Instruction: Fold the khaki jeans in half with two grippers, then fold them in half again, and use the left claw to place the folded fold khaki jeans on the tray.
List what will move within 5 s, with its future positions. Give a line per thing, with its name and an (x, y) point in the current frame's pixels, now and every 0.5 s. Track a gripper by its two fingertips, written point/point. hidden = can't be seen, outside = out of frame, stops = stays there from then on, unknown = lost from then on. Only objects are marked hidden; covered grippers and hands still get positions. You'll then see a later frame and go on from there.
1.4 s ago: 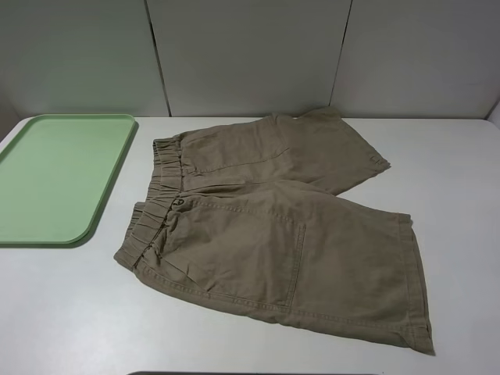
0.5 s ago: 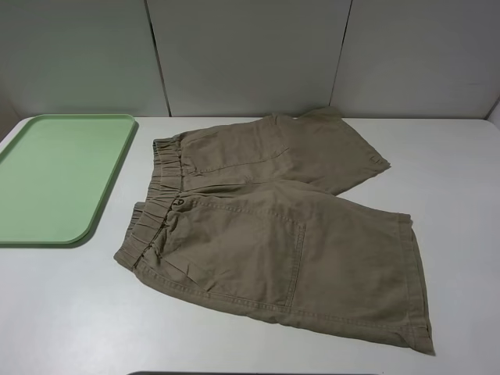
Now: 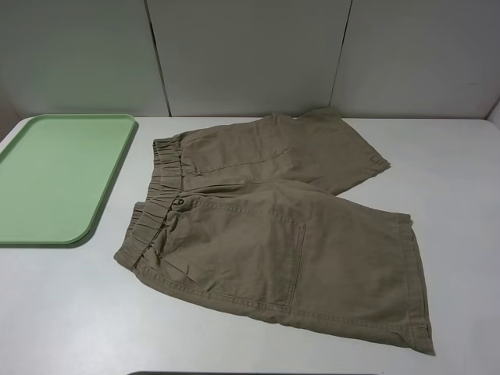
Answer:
left gripper: outside outside outside (65, 200)/(16, 152) (93, 224)/(64, 164) (128, 235)/(108, 174) (152, 240)/(136, 185) (158, 270)/(146, 220) (150, 289)/(142, 238) (137, 300)/(133, 249) (127, 312)/(125, 260)
right gripper: outside outside outside (462, 192)/(490, 157) (437, 218)/(477, 153) (434, 232)/(460, 155) (428, 241)/(445, 166) (393, 265)/(396, 198) (374, 290)/(372, 226) (382, 328)/(374, 262) (376, 359)/(367, 291)

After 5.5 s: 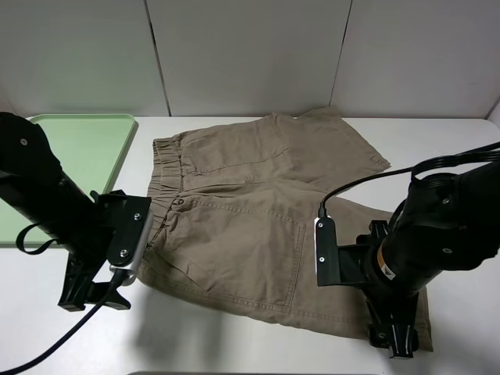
khaki shorts: (280, 228) (280, 228) (280, 228) (280, 228) (280, 226) (280, 225) (280, 223) (280, 215) (274, 193) (267, 167) (271, 156)
left gripper: (130, 305)/(128, 255) (130, 306)/(128, 256) (130, 307)/(131, 258) (133, 297)/(135, 258) (140, 273)/(140, 256) (144, 259)/(144, 254) (143, 247)/(143, 242) (141, 222)/(141, 217) (146, 192)/(145, 187) (140, 138)/(139, 133) (140, 127)/(139, 122)
right gripper: (371, 340)/(365, 277) (380, 357)/(372, 291) (370, 350)/(365, 288) (364, 338)/(361, 290) (361, 321)/(360, 299) (359, 310)/(359, 303) (357, 301)/(357, 294) (355, 280)/(355, 274) (363, 226)/(363, 219) (348, 167)/(348, 160) (377, 93)/(377, 86)

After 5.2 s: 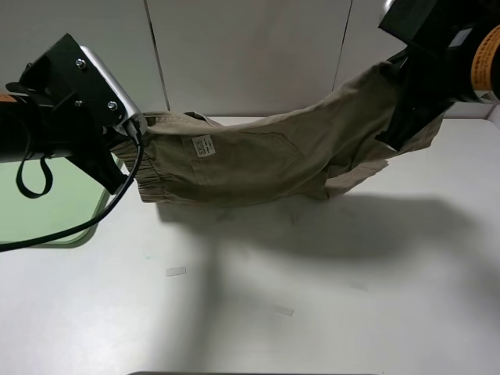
khaki shorts: (273, 153) (263, 167) (254, 169) (236, 168) (218, 167) (216, 174) (223, 182) (234, 188) stops
left gripper: (141, 126)/(140, 121) (137, 118)/(134, 111) (127, 106)/(123, 98) (105, 108)/(103, 100) (83, 109)/(82, 103) (92, 130)/(91, 124) (94, 138)/(89, 125) (87, 140)/(76, 115) (82, 128)/(71, 102) (74, 100)/(62, 72) outside
right gripper: (388, 69)/(388, 62) (378, 95)/(377, 88) (358, 82)/(358, 75) (335, 89)/(335, 83) (312, 97)/(312, 91) (303, 112)/(303, 107) (308, 131)/(309, 125) (322, 146)/(321, 138) (322, 144)/(313, 127) (328, 95)/(310, 72) (340, 59)/(318, 30)

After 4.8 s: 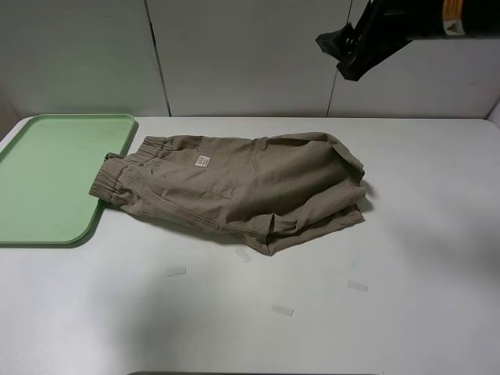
right gripper: (338, 67)/(317, 40) (343, 50)/(319, 20) (343, 49)/(319, 19) (343, 49)/(319, 19) (343, 49)/(319, 19) (343, 49)/(319, 18) (343, 48)/(318, 18) (342, 47)/(318, 17) stops

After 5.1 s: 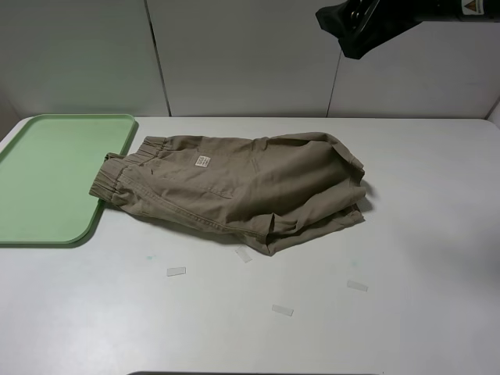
right gripper: (340, 45)/(316, 14) (340, 43)/(316, 12) (340, 42)/(316, 12) (348, 46)/(325, 18) (373, 77)/(353, 58) (378, 125)/(356, 113) (343, 146)/(326, 136) (332, 157)/(325, 145) (327, 173)/(331, 160) (327, 185)/(335, 174) (326, 184)/(330, 178)

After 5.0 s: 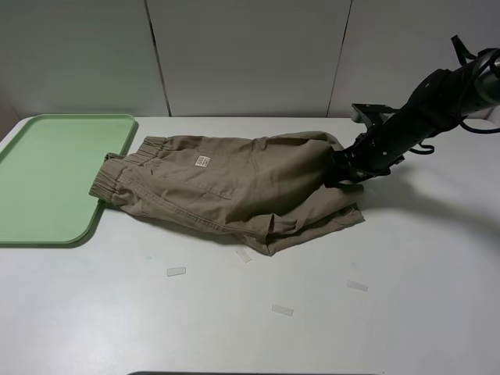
khaki shorts: (234, 188) (236, 190) (274, 185) (333, 174) (362, 172) (349, 178) (318, 177) (298, 177) (278, 177) (291, 181) (304, 184)
right gripper: (326, 184)/(330, 178) (330, 191)/(334, 186) (367, 176)/(371, 172) (421, 144)/(425, 141) (446, 135)/(450, 133) (407, 137)/(411, 135) (345, 129)/(349, 127) (319, 134)/(323, 132) (293, 139)/(297, 137) (333, 148)/(338, 147) (365, 159)/(370, 157)

